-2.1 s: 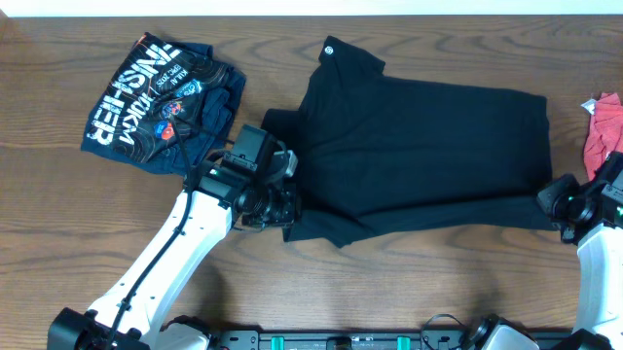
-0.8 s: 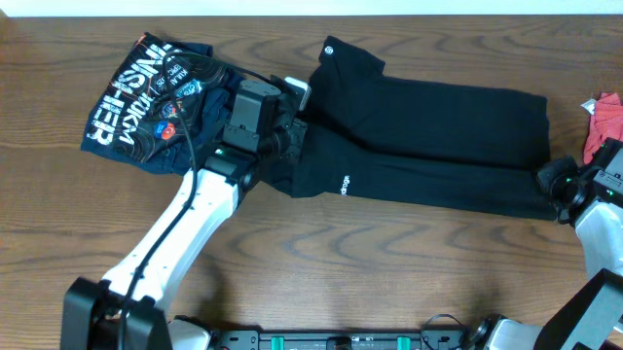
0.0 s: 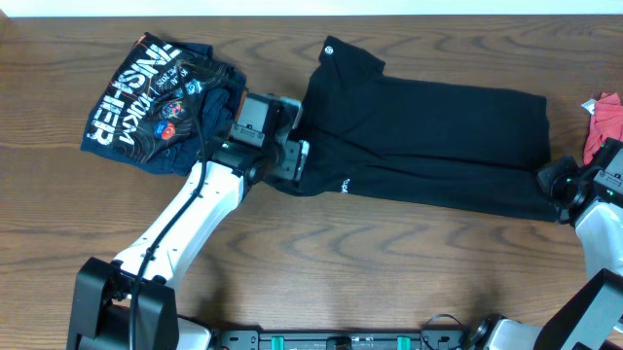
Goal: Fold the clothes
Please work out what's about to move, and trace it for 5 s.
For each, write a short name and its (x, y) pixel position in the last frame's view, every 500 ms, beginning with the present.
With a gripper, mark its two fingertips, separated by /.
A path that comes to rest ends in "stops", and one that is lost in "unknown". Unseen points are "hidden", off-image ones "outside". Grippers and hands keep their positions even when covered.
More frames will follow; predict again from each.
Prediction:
robot's left gripper: (273, 150)/(304, 158) (295, 172)/(312, 178) (301, 155)/(302, 156) (292, 152)/(298, 154) (283, 153)/(302, 158) (289, 154)/(314, 163) (281, 168)/(308, 175) (257, 179)/(290, 186) (252, 180)/(287, 187) (252, 181)/(287, 189) (255, 185)/(289, 191)
robot's right gripper: (545, 176)/(545, 176) (545, 176)/(545, 176) (546, 178)/(546, 178) (550, 179)/(550, 179) (552, 159)/(563, 178) (512, 149)/(522, 163) (377, 149)/(395, 144) (349, 156)/(363, 152) (351, 177)/(363, 171) (357, 146)/(357, 146) (344, 171)/(358, 165)

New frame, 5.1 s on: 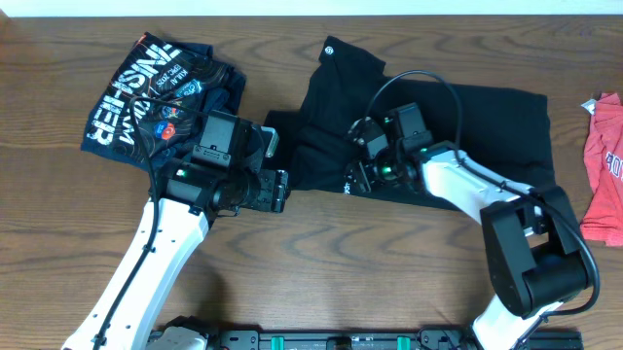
robot's right gripper: (341, 176)/(354, 169) (352, 166)/(354, 165) (354, 137)/(354, 137) (364, 120)/(370, 118) (362, 142)/(379, 137) (360, 137)/(360, 137) (361, 124)/(373, 122) (359, 123)/(377, 119) (355, 126)/(371, 123) (364, 124)/(364, 124) (385, 112)/(387, 112)

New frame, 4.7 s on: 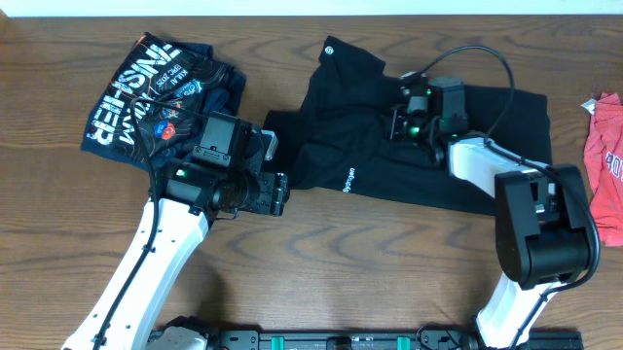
black t-shirt: (409, 138) (409, 138) (409, 138) (409, 138) (409, 138) (412, 139) (419, 142) (425, 145) (423, 145) (418, 153) (416, 155)
robot's left gripper: (253, 189)/(288, 195) (253, 190)/(287, 196) (259, 186)/(292, 192) (273, 194)/(302, 201) (283, 190)/(300, 195) (282, 184)/(283, 184) (274, 176)/(288, 181) (283, 175)/(285, 175) (266, 170)/(267, 170) (259, 174)/(260, 175) (250, 178)/(271, 181)
robot's right gripper: (379, 114)/(379, 114) (380, 114)/(401, 117) (481, 141)/(505, 156) (539, 201)/(555, 223) (541, 216)/(544, 221) (547, 218)/(547, 218) (562, 228)/(562, 228) (562, 228)/(562, 228) (572, 227)/(572, 227) (571, 234)/(573, 237) (562, 211)/(570, 223)

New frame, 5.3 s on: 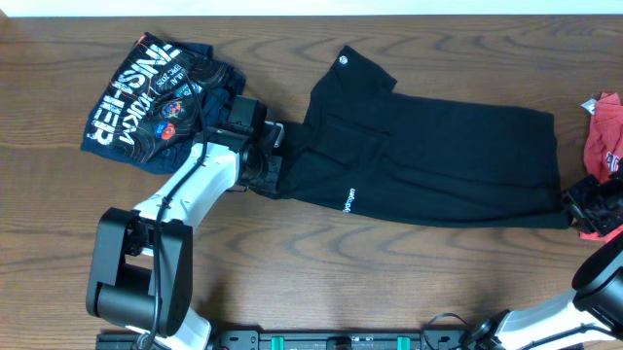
black t-shirt: (416, 155) (415, 153) (416, 154) (417, 155) (417, 155) (417, 155) (374, 157) (371, 157) (370, 155) (392, 168) (402, 185)
robot's left gripper: (259, 175)/(279, 180) (263, 165)/(285, 170) (261, 178)/(284, 183) (279, 168)/(301, 173) (278, 145)/(299, 151) (280, 152)/(281, 152) (221, 171)/(225, 171) (205, 157)/(234, 151) (209, 184)/(239, 178) (222, 205)/(252, 200) (261, 218)/(272, 218)
robot's right gripper: (563, 210)/(573, 223) (557, 184)/(570, 201) (550, 168)/(564, 194) (533, 164)/(547, 182) (498, 157)/(514, 171) (493, 164)/(509, 178) (492, 163)/(509, 177) (498, 180)/(517, 192) (511, 190)/(511, 190) (544, 239)/(544, 239) (549, 244)/(549, 244)

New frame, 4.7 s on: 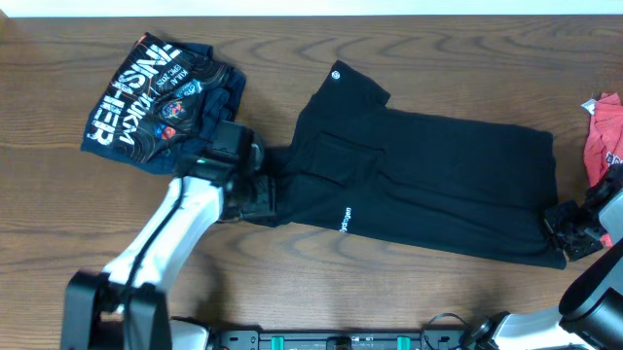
black t-shirt: (409, 178) (397, 192) (390, 204) (383, 210) stops
robot's left gripper: (246, 206)/(274, 203) (251, 233)/(252, 233) (218, 251)/(233, 250) (205, 240)/(233, 239) (216, 200)/(251, 200) (273, 83)/(304, 87) (303, 89)/(329, 99) (325, 96)/(327, 97) (317, 87)/(318, 87) (308, 102)/(309, 102) (303, 99)/(304, 100)
robot's right gripper: (548, 243)/(548, 243) (550, 246)/(550, 246) (548, 260)/(549, 262) (561, 222)/(572, 238) (554, 164)/(567, 177) (510, 152)/(527, 166) (502, 168)/(517, 182) (504, 168)/(520, 181) (539, 152)/(558, 164) (526, 152)/(544, 163) (516, 158)/(524, 163)

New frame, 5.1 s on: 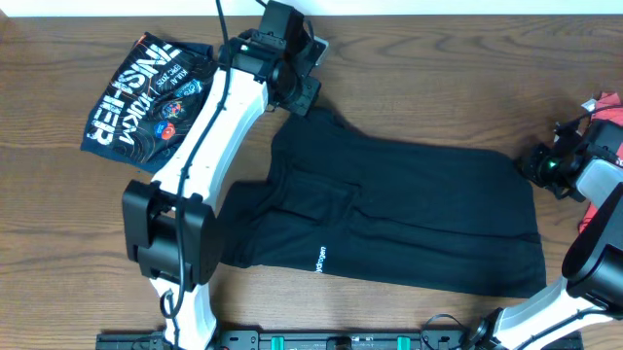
black t-shirt: (382, 211) (383, 214) (382, 227) (382, 237) (382, 240) stops
robot's left gripper: (303, 97)/(304, 97) (293, 117)/(294, 117) (276, 155)/(277, 155) (264, 182)/(266, 182) (257, 229)/(258, 229) (252, 242)/(262, 245) (252, 239)/(265, 243) (261, 221)/(278, 226) (263, 228)/(279, 233) (259, 220)/(275, 226) (259, 220)/(275, 225)
robot's right gripper: (518, 162)/(519, 162) (533, 160)/(533, 160) (555, 199)/(555, 199) (558, 223)/(558, 223) (560, 230)/(560, 230) (559, 237)/(570, 246) (541, 228)/(555, 243) (511, 259)/(520, 268) (519, 265)/(519, 265) (543, 260)/(544, 261) (517, 263)/(520, 267)

